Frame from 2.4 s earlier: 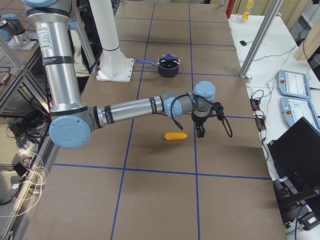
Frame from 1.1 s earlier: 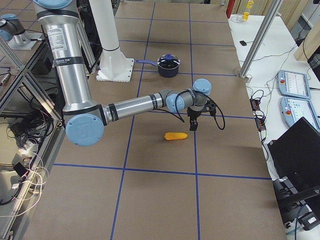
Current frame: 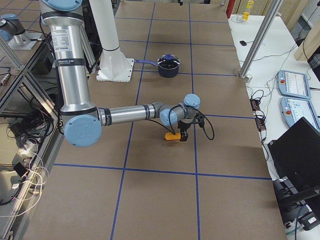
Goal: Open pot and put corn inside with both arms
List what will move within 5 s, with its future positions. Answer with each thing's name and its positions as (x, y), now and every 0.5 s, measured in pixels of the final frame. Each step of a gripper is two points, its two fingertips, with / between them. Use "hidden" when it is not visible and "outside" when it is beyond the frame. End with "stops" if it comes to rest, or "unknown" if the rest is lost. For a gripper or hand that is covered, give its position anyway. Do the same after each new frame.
yellow corn cob: (176, 136) (176, 136) (176, 136) (176, 136) (176, 136) (177, 136) (177, 135) (178, 132) (180, 128) (182, 125) (184, 123)
robot's left gripper: (180, 3)/(181, 5) (178, 15)/(180, 18) (177, 21)/(179, 25) (176, 24)/(178, 28) (175, 29)/(177, 33) (175, 30)/(177, 34) (175, 30)/(177, 34) (175, 30)/(177, 34) (175, 30)/(177, 34) (174, 35)/(176, 40) (174, 43)/(174, 49)
robot's right gripper: (179, 128)/(182, 140) (179, 130)/(181, 139) (179, 132)/(180, 138) (181, 129)/(182, 135) (185, 128)/(186, 133) (184, 123)/(187, 135) (176, 126)/(181, 137) (175, 130)/(178, 136) (176, 128)/(178, 133) (183, 122)/(185, 127) (186, 120)/(188, 125)

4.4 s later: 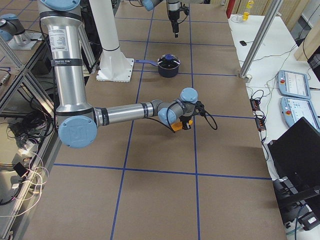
yellow corn cob: (182, 125) (184, 124) (185, 122) (185, 122) (185, 122) (185, 122) (185, 122) (185, 122) (187, 120) (186, 111) (185, 97)
glass lid with blue knob: (169, 61) (169, 61) (169, 61) (169, 61) (169, 61) (169, 61) (169, 61) (169, 61) (168, 52) (168, 45) (169, 39)
robot's left gripper: (175, 32)/(177, 37) (173, 41)/(174, 46) (174, 49)/(173, 55) (172, 53)/(171, 60) (168, 55)/(167, 62) (168, 56)/(167, 62) (168, 57)/(167, 62) (168, 56)/(167, 61) (168, 50)/(167, 54) (166, 40)/(164, 43) (167, 33)/(165, 36)
robot's right gripper: (181, 123)/(183, 128) (185, 121)/(187, 126) (186, 120)/(188, 125) (186, 120)/(188, 125) (185, 120)/(188, 125) (185, 120)/(187, 125) (186, 119)/(188, 124) (186, 119)/(188, 124) (186, 118)/(188, 123) (189, 113)/(191, 118) (190, 99)/(192, 103)

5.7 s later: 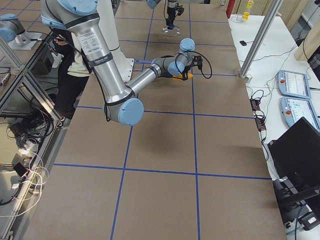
yellow corn cob: (183, 76) (178, 70) (173, 64) (168, 58) (170, 59) (169, 63) (168, 66) stops
robot's right gripper: (184, 76)/(185, 81) (177, 63)/(177, 67) (171, 57)/(171, 61) (169, 58)/(169, 61) (172, 59)/(173, 63) (174, 60)/(175, 63) (175, 56)/(176, 63) (182, 56)/(183, 66) (187, 59)/(188, 70) stops

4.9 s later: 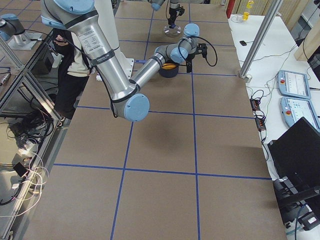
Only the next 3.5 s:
robot's left gripper: (173, 26)/(171, 28) (174, 26)/(171, 29) (174, 25)/(171, 29) (176, 21)/(172, 25) (178, 6)/(175, 9) outside outside outside
robot's right gripper: (187, 61)/(188, 72) (187, 62)/(188, 73) (187, 62)/(188, 73) (187, 68)/(189, 80) (191, 89)/(195, 101) (191, 106)/(195, 119) (190, 113)/(193, 128) (186, 127)/(189, 143)

